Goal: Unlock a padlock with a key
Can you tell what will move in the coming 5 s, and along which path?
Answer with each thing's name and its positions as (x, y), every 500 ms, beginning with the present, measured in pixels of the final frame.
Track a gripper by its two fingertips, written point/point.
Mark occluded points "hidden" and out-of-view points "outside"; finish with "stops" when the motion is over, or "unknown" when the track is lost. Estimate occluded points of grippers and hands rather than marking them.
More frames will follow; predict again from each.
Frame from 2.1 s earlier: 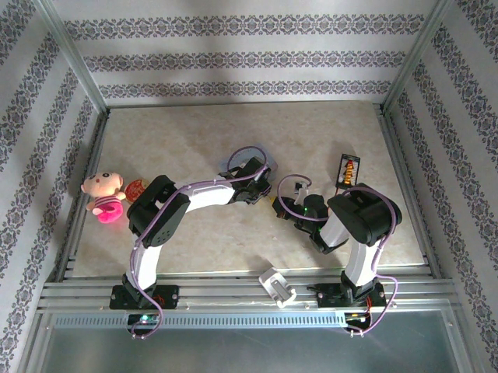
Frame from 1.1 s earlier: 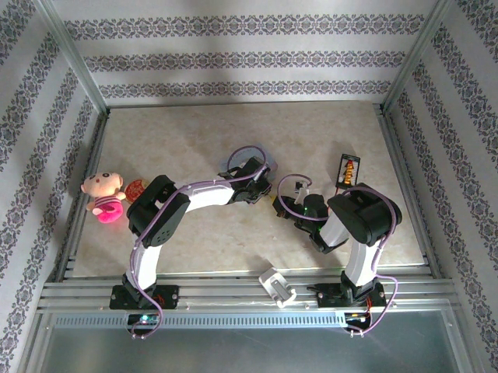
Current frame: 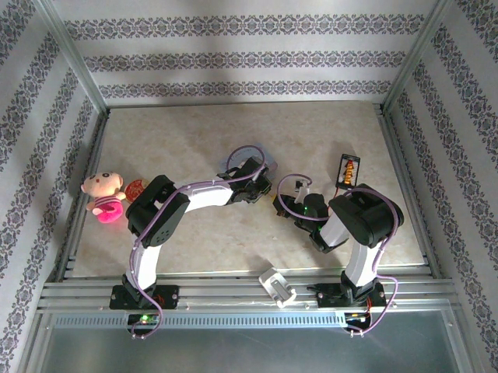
small metal key: (271, 196) (270, 195) (272, 189) (276, 191) (281, 190) (284, 183) (285, 184) (287, 185) (286, 198) (292, 204) (283, 184)
small dark padlock: (265, 191) (265, 190) (266, 188) (269, 187) (270, 185) (275, 180) (274, 180) (274, 179) (267, 183) (263, 186) (263, 186)
translucent blue plastic box: (249, 165) (249, 164) (250, 163) (250, 163) (250, 161) (256, 157) (256, 157) (256, 157) (253, 159) stops
robot's left gripper: (264, 191)/(269, 186) (264, 190)/(268, 185) (266, 189)/(270, 184) (268, 188)/(272, 183) (269, 185)/(272, 179) (275, 182)/(277, 176) (275, 181)/(277, 175) (274, 180)/(276, 174) (266, 183)/(269, 178) (258, 191)/(270, 176) (251, 184)/(269, 170)
robot's right gripper: (273, 196)/(273, 196) (272, 195)/(272, 195) (275, 189)/(275, 189) (280, 189)/(280, 189) (285, 187)/(285, 187) (289, 180)/(289, 180) (287, 178)/(287, 178) (288, 181)/(288, 181) (293, 194)/(293, 194) (294, 198)/(294, 198) (289, 181)/(289, 181)

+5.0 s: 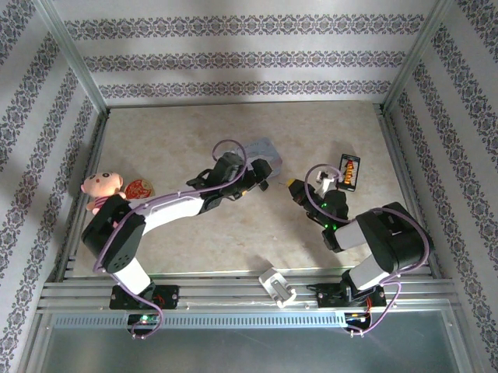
small metal key: (283, 184) (282, 179) (282, 175) stops
robot's left gripper: (251, 184)/(269, 170) (272, 179)/(279, 171) (277, 171)/(280, 166) (278, 173)/(280, 168) (280, 170)/(280, 170) (286, 170)/(286, 169) (287, 172)/(287, 172) (286, 166)/(286, 166) stops
robot's right gripper: (289, 181)/(289, 181) (285, 172)/(285, 172) (286, 171)/(286, 171) (285, 171)/(285, 171) (285, 171)/(285, 171) (289, 172)/(290, 174) (286, 177)/(287, 179) (286, 177)/(287, 179) (285, 177)/(286, 179) (285, 172)/(286, 173) (285, 172)/(285, 174)

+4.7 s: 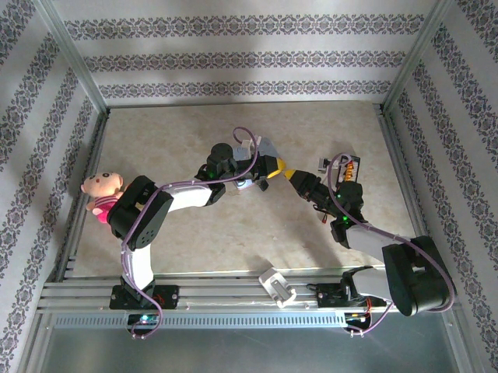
small metal key: (282, 172) (283, 172) (287, 176) (298, 192) (304, 202) (306, 202) (305, 202) (303, 200) (303, 198) (287, 206) (281, 201)
robot's left gripper: (286, 165)/(286, 165) (286, 164)/(286, 164) (276, 175)/(283, 163) (254, 183)/(277, 178) (252, 188)/(274, 183) (253, 187)/(272, 182) (253, 185)/(270, 180) (252, 181)/(265, 178) (257, 180)/(263, 178) (259, 186)/(266, 183) (264, 183)/(271, 180)
robot's right gripper: (285, 172)/(286, 173) (285, 173)/(285, 173) (287, 177)/(287, 177) (305, 196)/(305, 196) (309, 209)/(309, 209) (309, 206)/(309, 206) (308, 205)/(308, 205) (306, 204)/(306, 204) (306, 201)/(306, 201) (290, 207)/(290, 207) (282, 203)/(282, 203)

